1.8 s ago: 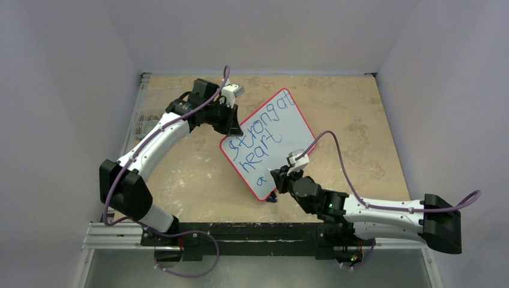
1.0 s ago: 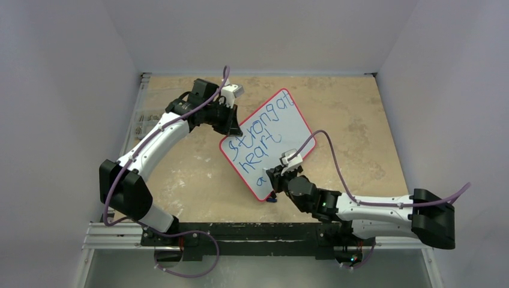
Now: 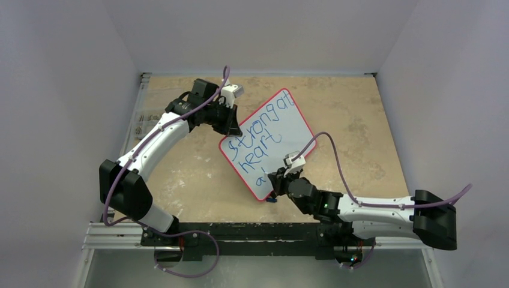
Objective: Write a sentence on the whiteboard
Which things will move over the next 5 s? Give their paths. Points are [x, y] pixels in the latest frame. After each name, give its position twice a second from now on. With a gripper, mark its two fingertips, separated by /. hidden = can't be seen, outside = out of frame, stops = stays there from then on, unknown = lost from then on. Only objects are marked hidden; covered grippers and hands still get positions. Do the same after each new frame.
white marker pen: [274, 177] [276, 180] [277, 180] [278, 174] [279, 171] [279, 169] [279, 169] [281, 171] [283, 168] stops
robot's right gripper: [270, 174]/[270, 174] [271, 176]/[271, 176] [271, 176]/[272, 176] [272, 170]/[272, 170] [274, 165]/[275, 165] [274, 164]/[275, 164] [274, 165]/[275, 165] [277, 169]/[278, 169] [279, 163]/[279, 163] stops

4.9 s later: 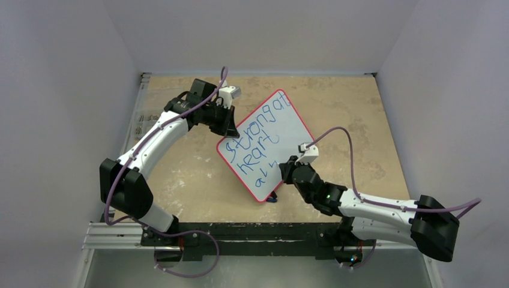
white marker pen: [286, 168] [288, 161] [294, 156] [292, 154] [289, 155] [288, 158] [288, 156] [289, 153] [290, 152] [292, 151] [294, 150]
robot's right gripper: [281, 164]/[282, 164] [281, 156]/[281, 156] [288, 151]/[289, 151] [287, 148]/[288, 148] [281, 150]/[282, 150] [282, 155]/[282, 155] [283, 152]/[284, 152] [281, 148]/[282, 148] [287, 155]/[287, 155] [287, 147]/[288, 147] [288, 143]/[289, 143]

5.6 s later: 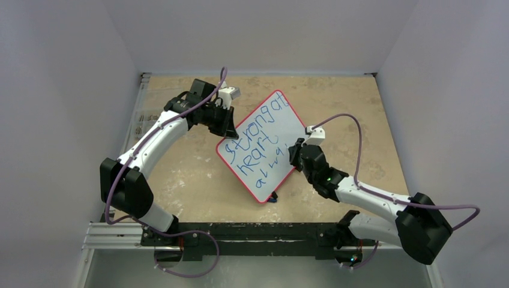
white marker pen: [296, 152] [296, 148] [295, 145] [296, 146] [298, 149] [296, 150] [295, 152] [298, 149] [304, 139] [302, 134] [300, 134]
robot's right gripper: [290, 148]/[291, 148] [290, 144]/[291, 144] [289, 140]/[290, 140] [291, 144]/[291, 144] [291, 147]/[292, 147] [290, 148]/[291, 148] [286, 150]/[287, 150] [292, 146]/[292, 146] [301, 134]/[302, 134] [295, 131]/[296, 131] [292, 131]/[293, 131]

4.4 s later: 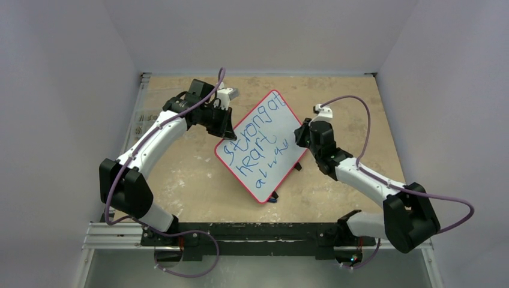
robot's left gripper: [233, 138]/[233, 138] [233, 138]/[233, 138] [233, 138]/[233, 138] [233, 138]/[233, 138] [233, 138]/[233, 138] [233, 138]/[233, 138] [232, 139]/[232, 139] [233, 139]/[233, 139] [230, 144]/[231, 144] [230, 146]/[230, 146] [227, 148]/[228, 149]
robot's right gripper: [296, 131]/[297, 131] [293, 131]/[294, 131] [293, 133]/[293, 133] [296, 136]/[296, 136] [298, 136]/[299, 136] [298, 138]/[298, 138] [294, 141]/[294, 141] [298, 130]/[298, 130] [302, 132]/[302, 132] stops

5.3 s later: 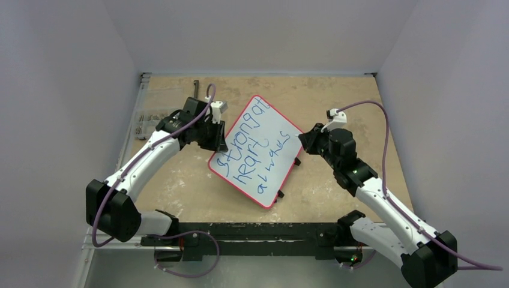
red-framed whiteboard: [257, 152] [256, 151] [256, 151] [258, 152] [258, 152] [258, 152] [258, 152] [265, 151] [281, 150] [297, 148] [307, 147]
white marker pen: [307, 139] [307, 139] [307, 139] [307, 139] [308, 141] [309, 143] [309, 143] [310, 143] [314, 142] [322, 139] [328, 137]
robot's left gripper: [222, 149]/[226, 149] [216, 148]/[222, 149] [219, 150]/[227, 152] [216, 145]/[230, 149] [207, 151]/[219, 156] [214, 149]/[224, 152] [226, 151]/[229, 152] [233, 150]/[234, 150] [250, 149]/[251, 149] [274, 140]/[274, 140] [278, 137]/[282, 138]
robot's right gripper: [300, 135]/[301, 135] [300, 135]/[301, 135] [300, 135]/[301, 135] [301, 135]/[301, 135] [302, 138]/[302, 138] [303, 139]/[304, 140] [303, 140]/[304, 140] [303, 140]/[303, 140] [307, 140]/[308, 140] [319, 130]/[320, 130] [324, 130]/[324, 130]

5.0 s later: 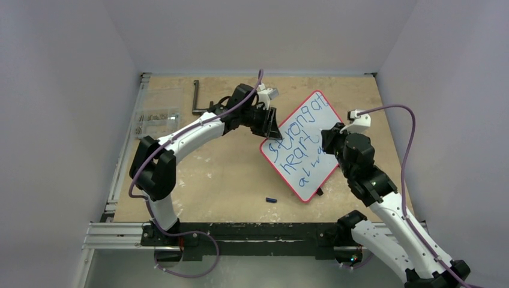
white marker pen: [328, 137] [327, 137] [321, 136] [317, 137] [317, 138] [317, 138] [314, 139] [310, 140] [303, 142] [294, 145] [289, 148]
blue marker cap: [271, 200] [271, 200] [271, 200] [271, 200] [271, 200] hidden hidden hidden hidden [253, 166] [251, 151]
robot's left gripper: [277, 137]/[282, 138] [269, 132]/[279, 137] [251, 146]/[258, 157] [260, 182]/[263, 196] [268, 191]/[269, 202] [270, 197]/[271, 205] [273, 201]/[273, 202] [269, 208]/[269, 208] [265, 190]/[265, 190] [250, 166]/[250, 166] [254, 156]/[254, 156]
robot's right gripper: [324, 130]/[324, 130] [324, 130]/[324, 130] [315, 131]/[315, 131] [311, 133]/[311, 133] [311, 134]/[311, 134] [311, 134]/[312, 134] [311, 136]/[312, 136] [312, 135]/[312, 135] [300, 139]/[301, 139] [292, 145]/[292, 145] [285, 148]/[285, 147]

